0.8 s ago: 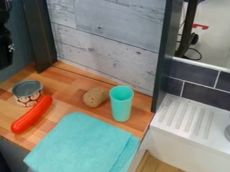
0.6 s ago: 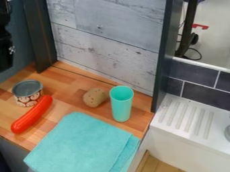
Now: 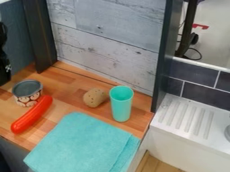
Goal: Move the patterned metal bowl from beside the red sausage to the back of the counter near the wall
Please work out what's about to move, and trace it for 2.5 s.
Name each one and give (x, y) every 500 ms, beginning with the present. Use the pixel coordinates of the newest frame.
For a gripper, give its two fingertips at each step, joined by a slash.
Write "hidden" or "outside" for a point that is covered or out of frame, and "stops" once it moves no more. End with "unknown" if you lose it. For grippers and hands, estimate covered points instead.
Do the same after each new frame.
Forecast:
patterned metal bowl: (28, 93) (28, 93) (28, 93) (37, 87) (45, 80) (52, 75)
black robot gripper: (4, 84)/(0, 77) (9, 101)/(0, 92) (14, 106)/(1, 96) (26, 95)/(13, 87) (38, 85)/(24, 78) (48, 76)/(33, 71)

